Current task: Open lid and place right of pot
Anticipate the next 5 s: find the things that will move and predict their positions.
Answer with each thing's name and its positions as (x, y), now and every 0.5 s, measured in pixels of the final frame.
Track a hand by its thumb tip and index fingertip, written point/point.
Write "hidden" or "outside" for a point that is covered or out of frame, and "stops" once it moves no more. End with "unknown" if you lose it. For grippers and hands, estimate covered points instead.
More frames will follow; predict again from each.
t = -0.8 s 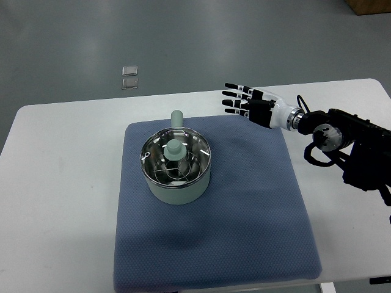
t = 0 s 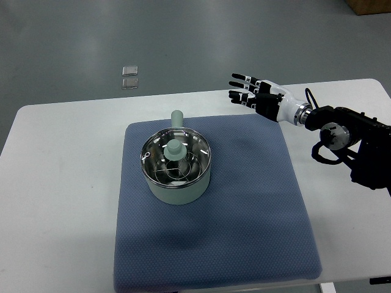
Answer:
glass lid with green knob: (176, 156) (176, 156) (176, 156) (176, 156) (176, 156) (176, 156) (176, 156) (176, 156) (175, 156) (173, 157) (184, 138)
white and black robot hand: (241, 98)/(231, 101) (258, 91)/(238, 93) (239, 117)/(207, 108) (220, 144)/(177, 122) (202, 154)/(153, 130) (195, 152)/(148, 136) (193, 150)/(154, 142) (186, 149)/(160, 147) (181, 149)/(163, 150) (178, 147)/(161, 149) (191, 128)/(173, 128)

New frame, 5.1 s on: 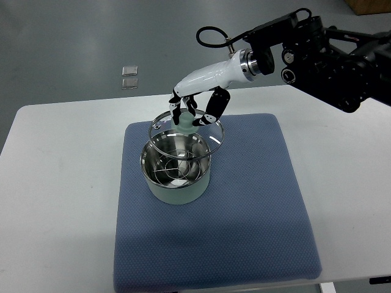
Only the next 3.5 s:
glass lid with green knob: (186, 134) (233, 122) (248, 133) (253, 140) (250, 144) (248, 149) stops
white and black robot hand: (194, 123)/(176, 123) (242, 112)/(225, 111) (256, 126)/(240, 123) (261, 129)/(246, 127) (259, 117)/(243, 116) (257, 104)/(239, 106) (256, 99)/(240, 103) (256, 100)/(243, 104)

